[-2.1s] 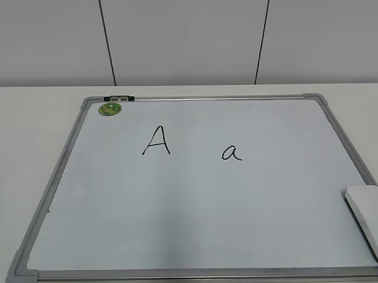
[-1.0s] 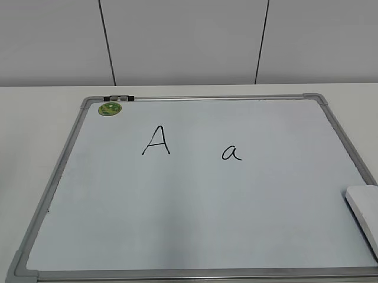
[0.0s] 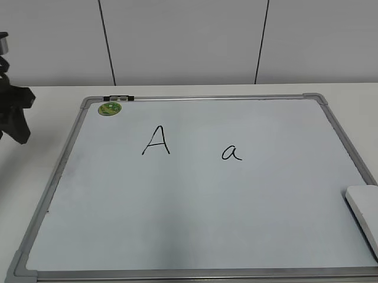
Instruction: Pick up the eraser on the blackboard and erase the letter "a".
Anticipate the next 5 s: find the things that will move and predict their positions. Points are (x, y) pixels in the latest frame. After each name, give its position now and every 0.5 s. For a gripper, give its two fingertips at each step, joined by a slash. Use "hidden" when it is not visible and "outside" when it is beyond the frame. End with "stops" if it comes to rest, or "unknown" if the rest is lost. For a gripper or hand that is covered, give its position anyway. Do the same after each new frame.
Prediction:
robot's left gripper: (1, 139)/(26, 138) (24, 135)/(45, 135) (39, 152)/(59, 152) (41, 160)/(58, 159) (44, 164)/(62, 163) (45, 163)/(63, 163) (45, 163)/(63, 162) (45, 163)/(62, 162) (46, 163)/(63, 163) (51, 163)/(59, 163) (55, 163)/(57, 162)

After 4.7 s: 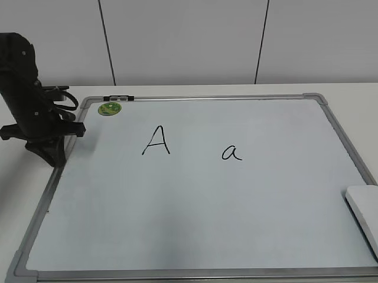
robot's right gripper: outside outside outside outside outside outside (375, 229)/outside (370, 230)/outside (365, 232)/outside (362, 235)/outside (366, 235)/outside

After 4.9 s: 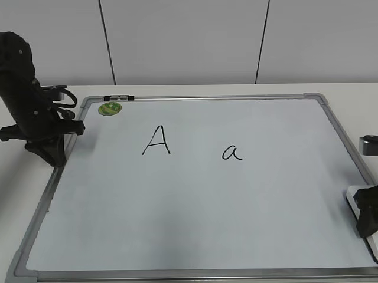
white eraser: (377, 222) (365, 206) (349, 190) (296, 168) (261, 157) (246, 163) (239, 164) (275, 145) (292, 119) (324, 117) (361, 158)
robot's right gripper: (366, 235)/outside (365, 237)/outside (333, 199)/(365, 199) (270, 156)/(296, 152) (246, 164)/(270, 160) (219, 174)/(242, 167) (229, 170)/(253, 164) (256, 156)/(280, 155) (248, 89)/(273, 90) (305, 127)/(336, 124) (358, 160)/outside

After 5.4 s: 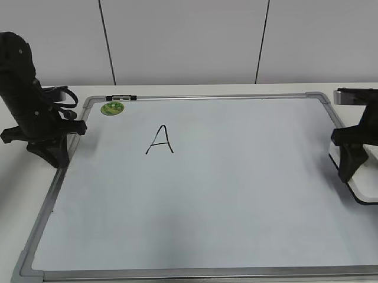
white eraser: (362, 172) (360, 164) (357, 160) (352, 164) stops
robot's left gripper: (60, 164)/(64, 164) (60, 164)/(64, 164) (59, 164)/(64, 164) (60, 164)/(65, 164) (60, 164)/(65, 164) (43, 160)/(63, 159) outside/(35, 131) outside/(15, 90) outside outside outside
robot's right gripper: (349, 180)/outside (343, 164)/(372, 166) (342, 164)/(371, 166) (339, 168)/(367, 170) (335, 167)/(370, 170) (334, 135)/(370, 137) (342, 100)/outside (353, 50)/outside (358, 86)/outside outside outside

